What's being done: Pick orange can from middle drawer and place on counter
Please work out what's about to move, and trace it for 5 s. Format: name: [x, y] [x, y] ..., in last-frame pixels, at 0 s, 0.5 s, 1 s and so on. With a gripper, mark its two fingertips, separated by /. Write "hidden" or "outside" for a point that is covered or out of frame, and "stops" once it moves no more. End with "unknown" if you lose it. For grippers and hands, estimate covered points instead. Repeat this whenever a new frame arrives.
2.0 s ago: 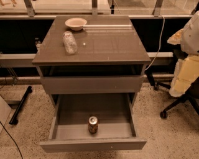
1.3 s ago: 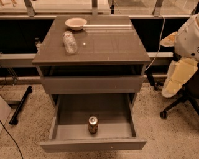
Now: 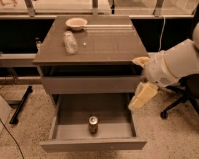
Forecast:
robot gripper with yellow fingers: [131, 108]/[133, 61] [119, 114]/[123, 72] [107, 120]/[113, 82] [103, 121]/[109, 88] [103, 121]/[109, 89] [99, 121]/[106, 91] [97, 121]/[104, 93] [95, 126]/[103, 100] [93, 129]/[101, 104] [90, 127]/[96, 110] [88, 126]/[91, 115]

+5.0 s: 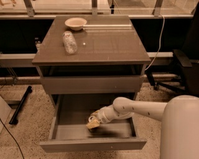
orange can: [93, 124] [94, 121] [100, 116] [106, 109] [112, 97] [120, 75] [126, 64] [124, 62] [122, 54] [118, 49] [115, 43]
robot gripper with yellow fingers: [88, 126]/[91, 115] [89, 123]/[92, 112] [95, 118]/[97, 106] [101, 112]/[101, 99] [107, 102]/[106, 86] [115, 82]/[114, 64] [119, 71]/[118, 52] [117, 68]/[117, 50] [115, 58]/[116, 42] [113, 52]/[114, 37] [110, 45]/[112, 32]

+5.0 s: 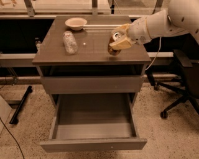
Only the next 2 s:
robot gripper with yellow fingers: [110, 45]/[112, 32] [109, 43]/[111, 31] [109, 43]/[110, 31] [107, 46]/[108, 30] [109, 51]/[111, 23]

